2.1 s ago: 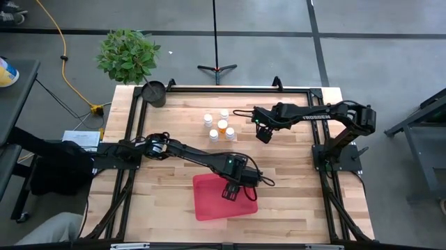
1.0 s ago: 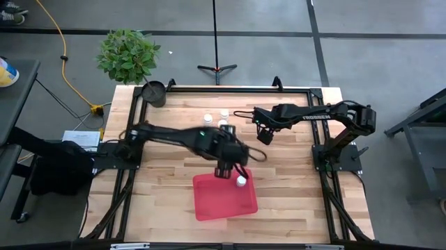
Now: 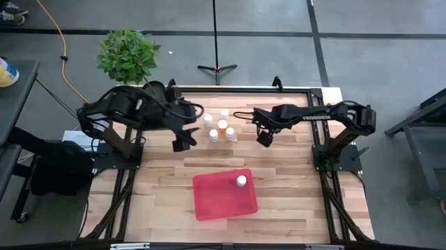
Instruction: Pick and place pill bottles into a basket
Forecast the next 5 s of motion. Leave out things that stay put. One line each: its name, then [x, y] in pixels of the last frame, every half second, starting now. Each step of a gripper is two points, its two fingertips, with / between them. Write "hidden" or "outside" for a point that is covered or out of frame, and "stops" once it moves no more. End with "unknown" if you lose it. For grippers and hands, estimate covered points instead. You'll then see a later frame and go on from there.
robot's left gripper: [195, 109]/[199, 127] [171, 109]/[176, 124] [166, 116]/[170, 131] [172, 120]/[176, 135] [169, 121]/[173, 136] [168, 122]/[172, 136] stops
robot's right gripper: [266, 134]/[273, 124] [259, 128]/[265, 118] [247, 122]/[252, 110] [237, 126]/[241, 116] [230, 130]/[233, 120] [231, 128]/[234, 118] [229, 126]/[233, 115] [230, 126]/[234, 116] [227, 130]/[231, 118] [227, 134]/[230, 120] [237, 138]/[239, 123]

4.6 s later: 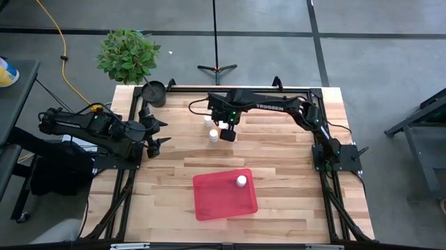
robot's right gripper: [227, 135]/[231, 120] [236, 138]/[238, 123] [229, 140]/[232, 125] [228, 139]/[230, 127] [229, 138]/[230, 129] [229, 137]/[230, 131] [230, 135]/[231, 129] [228, 126]/[230, 119] [231, 145]/[231, 138] [229, 172]/[228, 164] [228, 194]/[227, 185]

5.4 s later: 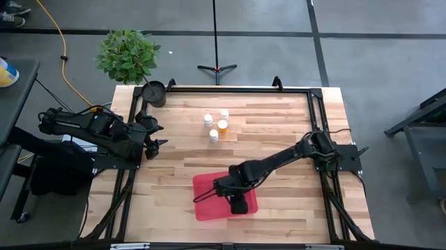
robot's right gripper: [234, 199]/[233, 192] [238, 202]/[238, 194] [241, 203]/[241, 195] [241, 204]/[241, 195] [242, 206]/[242, 195] [241, 205]/[241, 193] [243, 209]/[242, 196] [232, 208]/[230, 193] [215, 185]/[211, 168] [219, 144]/[218, 127] [222, 116]/[226, 103]

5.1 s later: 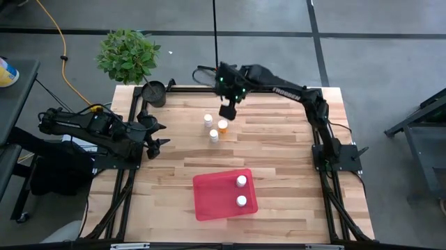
robot's right gripper: [222, 112]/[226, 99] [219, 98]/[224, 87] [224, 103]/[228, 93] [224, 109]/[228, 99] [223, 111]/[227, 101] [223, 115]/[227, 105] [223, 115]/[227, 106] [222, 116]/[228, 107] [224, 119]/[230, 110] [223, 120]/[228, 111] [221, 119]/[226, 110]

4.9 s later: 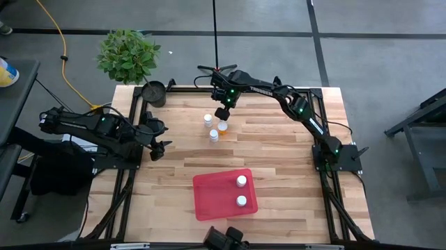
robot's right gripper: [221, 119]/[226, 110] [222, 117]/[225, 111] [223, 116]/[225, 112] [222, 116]/[223, 111] [223, 114]/[225, 109] [221, 122]/[222, 116] [218, 150]/[218, 143] [217, 176]/[217, 169] [220, 190]/[220, 183] [220, 189]/[220, 182] [223, 189]/[224, 182]

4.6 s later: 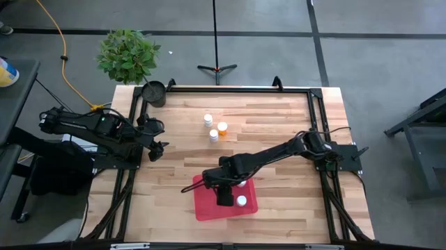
robot's left gripper: [164, 131]/[169, 143] [163, 131]/[168, 143] [162, 132]/[167, 144] [162, 132]/[167, 144] [162, 132]/[167, 144] [162, 132]/[167, 144] [162, 132]/[167, 144] [162, 137]/[167, 149] [168, 138]/[172, 150] [177, 139]/[180, 152] [178, 128]/[182, 141]
robot's right gripper: [220, 190]/[221, 183] [223, 188]/[223, 181] [223, 186]/[224, 180] [223, 186]/[224, 179] [224, 188]/[225, 181] [226, 189]/[227, 180] [229, 189]/[230, 179] [221, 190]/[221, 178] [207, 190]/[206, 178] [202, 157]/[201, 143] [210, 125]/[210, 114]

